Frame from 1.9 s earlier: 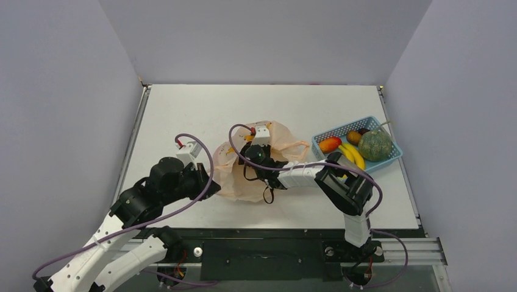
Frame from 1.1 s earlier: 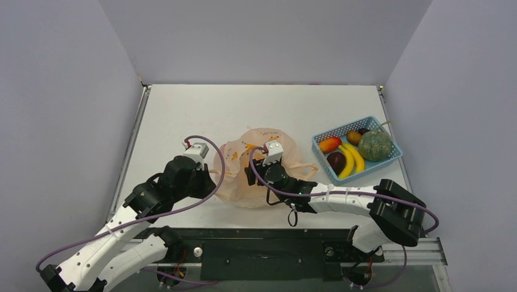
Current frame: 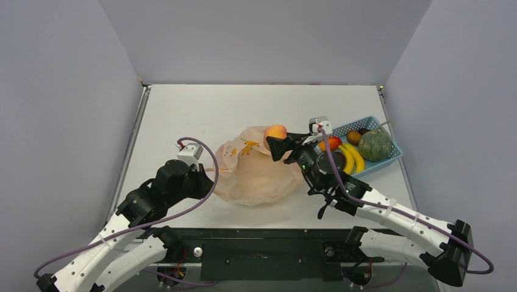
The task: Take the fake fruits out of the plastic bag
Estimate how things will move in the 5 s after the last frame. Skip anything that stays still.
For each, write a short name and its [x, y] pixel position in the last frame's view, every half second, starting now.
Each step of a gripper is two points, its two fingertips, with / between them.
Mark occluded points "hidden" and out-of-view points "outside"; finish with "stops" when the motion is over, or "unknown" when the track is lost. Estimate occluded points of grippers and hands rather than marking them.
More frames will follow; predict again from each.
translucent orange plastic bag: [257, 167] [259, 166] [260, 166] [260, 168] [260, 170] [260, 171] [259, 170] [256, 165] [254, 164] [251, 165] [246, 167]
orange peach: [275, 136] [343, 133] hidden hidden [358, 159] stops
robot's left gripper: [214, 183]/[214, 183] [214, 184]/[214, 184] [214, 184]/[214, 184] [215, 185]/[215, 185] [220, 188]/[220, 188] [218, 188]/[218, 188] [216, 186]/[216, 186] [221, 186]/[221, 186] [242, 186]/[242, 186] [214, 200]/[214, 200] [216, 204]/[216, 204]
robot's right gripper: [270, 137]/[283, 134] [335, 128]/[348, 135] [356, 142]/[366, 152] [353, 140]/[367, 156] [302, 133]/[322, 136] [250, 162]/[262, 156] [237, 175]/[245, 173] [231, 157]/[240, 160] [231, 150]/[240, 156] [228, 156]/[240, 160] [215, 148]/[227, 151]

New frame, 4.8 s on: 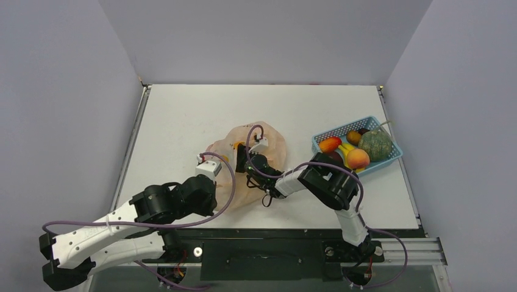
translucent orange plastic bag: [246, 167] [246, 167] [255, 167] stops
red apple: hidden hidden hidden [263, 174] [262, 173] [262, 173] [265, 173] [264, 174] [262, 176] [252, 185] [259, 175]
robot's left gripper: [216, 203]/[216, 203] [212, 201]/[212, 201] [245, 162]/[245, 162] [226, 195]/[226, 195] [222, 201]/[222, 201] [217, 198]/[217, 198] stops
robot's right gripper: [219, 154]/[232, 157] [222, 148]/[234, 152] [250, 149]/[263, 155] [255, 148]/[267, 154] [250, 157]/[268, 158] [251, 168]/[270, 165] [257, 167]/[273, 165] [252, 171]/[267, 168] [250, 168]/[264, 164] [237, 182]/[247, 176] [243, 177]/[251, 167]

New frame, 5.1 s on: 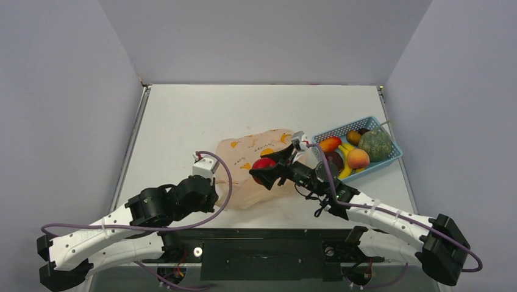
translucent orange plastic bag: [258, 168] [258, 167] [258, 167] [258, 167] [258, 167] [258, 168] [257, 168] [255, 168] [251, 167] [245, 163] [246, 165]
red apple: [263, 170] [317, 148] [337, 146] [340, 147] [343, 143] [347, 137] stops
robot's left gripper: [217, 196]/[217, 196] [214, 194]/[214, 194] [214, 194]/[214, 194] [214, 194]/[214, 194] [214, 194]/[214, 194] [215, 195]/[215, 195] [214, 195]/[214, 195] [212, 194]/[212, 194] [232, 195]/[232, 195] [248, 199]/[248, 199] [234, 206]/[234, 206]
robot's right gripper: [251, 169]/[260, 159] [309, 135]/[325, 140] [336, 134]/[350, 144] [338, 134]/[352, 146] [340, 132]/[355, 144] [302, 139]/[320, 141] [260, 173]/[270, 168] [246, 167]/[252, 166] [248, 145]/[254, 148] [247, 143]/[261, 149] [241, 143]/[255, 147]

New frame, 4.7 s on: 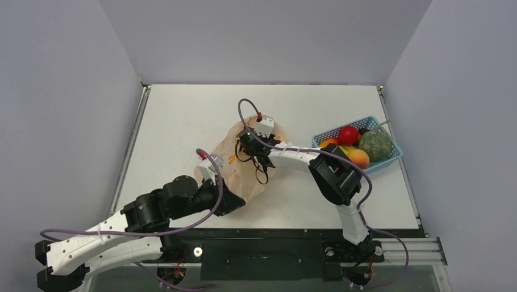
translucent orange plastic bag: [242, 161] [251, 169] [259, 175] [251, 169] [243, 164] [245, 166] [251, 170] [256, 169] [257, 167] [253, 166] [253, 165]
robot's left gripper: [245, 202]/[245, 202] [226, 207]/[226, 207] [233, 221]/[233, 221] [237, 218]/[237, 218] [244, 214]/[244, 214] [234, 208]/[234, 208] [227, 205]/[227, 205] [236, 205]/[245, 209] [218, 144]/[230, 146] [241, 130]/[246, 128] [252, 128]/[255, 127]
robot's right gripper: [243, 143]/[257, 148] [251, 145]/[264, 150] [268, 160]/[281, 165] [259, 144]/[266, 150] [244, 133]/[245, 134] [250, 144]/[252, 146] [254, 150]/[258, 153] [254, 148]/[263, 153] [255, 145]/[263, 151] [253, 144]/[260, 151] [254, 141]/[260, 147]

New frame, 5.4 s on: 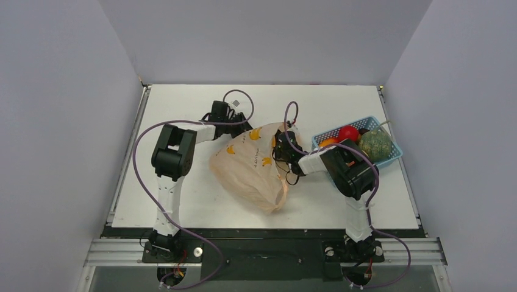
translucent orange plastic bag: [254, 165] [257, 167] [260, 167] [258, 165] [254, 165] [241, 174] [241, 175] [240, 173] [240, 165] [243, 168] [246, 172]
robot's left gripper: [257, 137]/[259, 135] [247, 129]/[251, 128] [226, 133]/[230, 132] [214, 143]/[219, 143] [217, 146]/[222, 146] [221, 154]/[225, 154] [221, 157]/[226, 156] [222, 157]/[226, 157] [222, 157]/[226, 156] [219, 150]/[224, 149] [235, 159]/[243, 161]
robot's right gripper: [254, 141]/[260, 147] [256, 141]/[260, 144] [261, 130]/[261, 130] [269, 134]/[269, 134] [269, 151]/[269, 151] [231, 163]/[233, 164] [249, 148]/[253, 151] [244, 151]/[257, 147] [239, 146]/[251, 140] [237, 156]/[247, 155] [227, 150]/[234, 151]

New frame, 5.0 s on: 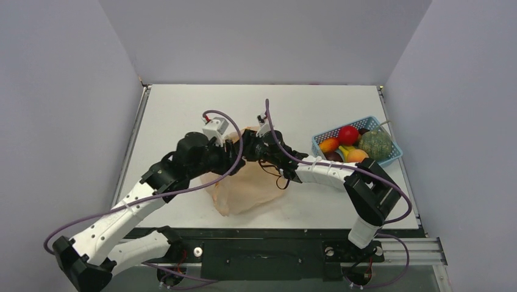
translucent orange plastic bag: [246, 172] [237, 173] [235, 173] [238, 173] [243, 174] [248, 177] [246, 180] [240, 183] [236, 183] [250, 177] [262, 177]
robot's left gripper: [235, 159]/[243, 161] [216, 164]/[230, 165] [207, 161]/[229, 162] [223, 170]/[223, 170] [234, 163]/[234, 163] [238, 179]/[238, 179] [234, 187]/[234, 187] [230, 190]/[230, 190] [232, 190]/[232, 190] [259, 171]/[259, 171] [236, 199]/[236, 199]
robot's right gripper: [227, 150]/[234, 151] [233, 150]/[240, 151] [241, 158]/[249, 158] [243, 150]/[251, 150] [244, 160]/[256, 154] [240, 153]/[253, 154] [237, 157]/[253, 157] [229, 162]/[244, 152] [229, 167]/[243, 160] [250, 155]/[264, 158] [253, 166]/[266, 174]

